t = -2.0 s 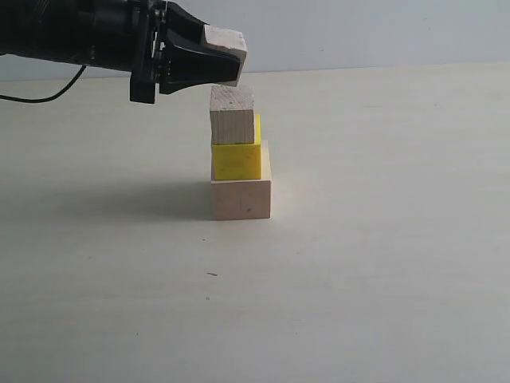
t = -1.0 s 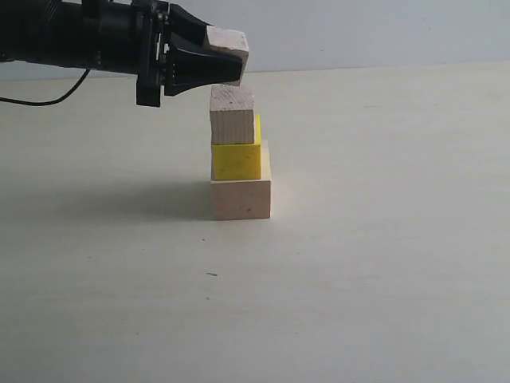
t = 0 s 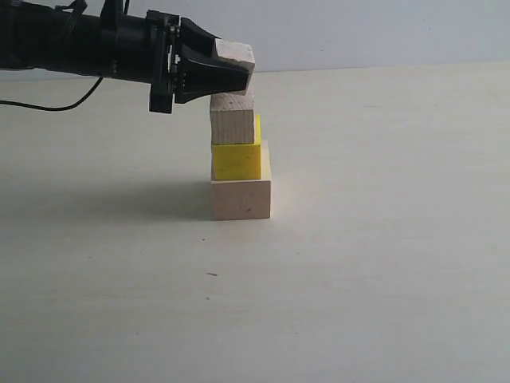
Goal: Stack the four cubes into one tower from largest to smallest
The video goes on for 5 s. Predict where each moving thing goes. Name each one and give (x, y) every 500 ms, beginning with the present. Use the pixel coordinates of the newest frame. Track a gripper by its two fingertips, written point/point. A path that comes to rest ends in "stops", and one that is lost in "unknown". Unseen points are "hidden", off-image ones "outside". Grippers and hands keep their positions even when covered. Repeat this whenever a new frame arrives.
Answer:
small wooden cube: (233, 66) (235, 71) (237, 74) (237, 75) (235, 76) (231, 79) (227, 82) stops
robot's left gripper: (247, 60)/(252, 83) (250, 64)/(254, 88) (250, 67)/(254, 90) (248, 67)/(253, 90) (248, 67)/(253, 90) (247, 60)/(254, 96) (249, 39)/(259, 71) outside (178, 13)/(178, 13) (169, 27)/(170, 27) (191, 73)/(192, 73)
robot's right gripper: outside outside outside outside outside outside outside outside (405, 81)/(405, 81) (349, 53)/(349, 53) (309, 72)/(309, 72)

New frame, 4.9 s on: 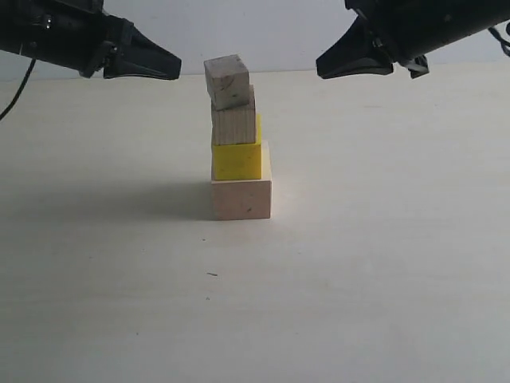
robot's left gripper: (183, 71)/(183, 71) (193, 69)/(193, 69) (205, 72)/(206, 72) (206, 78)/(206, 78) (205, 78)/(206, 78) (208, 82)/(208, 82) stops
robot's right gripper: (315, 70)/(315, 70) (294, 64)/(295, 64) (278, 80)/(278, 80) (274, 78)/(274, 78) (255, 89)/(255, 90) (256, 97)/(256, 97) (253, 93)/(253, 93) (239, 99)/(239, 100) (250, 96)/(250, 97) (274, 98)/(274, 98) (274, 99)/(274, 99)

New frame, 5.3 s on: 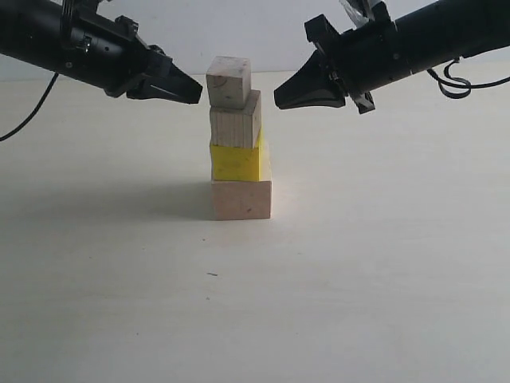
robot's left gripper: (199, 95)/(200, 95) (196, 104)/(196, 105) (200, 116)/(200, 116) (202, 125)/(202, 125) (203, 128)/(203, 128) (204, 126)/(204, 127) (204, 127)/(205, 127) (202, 127)/(203, 127) (138, 70)/(138, 70) (100, 6)/(100, 6) outside
robot's right gripper: (274, 100)/(274, 100) (269, 110)/(269, 110) (257, 113)/(257, 113) (270, 123)/(270, 123) (263, 125)/(263, 125) (262, 128)/(262, 128) (261, 128)/(261, 128) (278, 114)/(279, 114) (348, 66)/(348, 66) outside outside

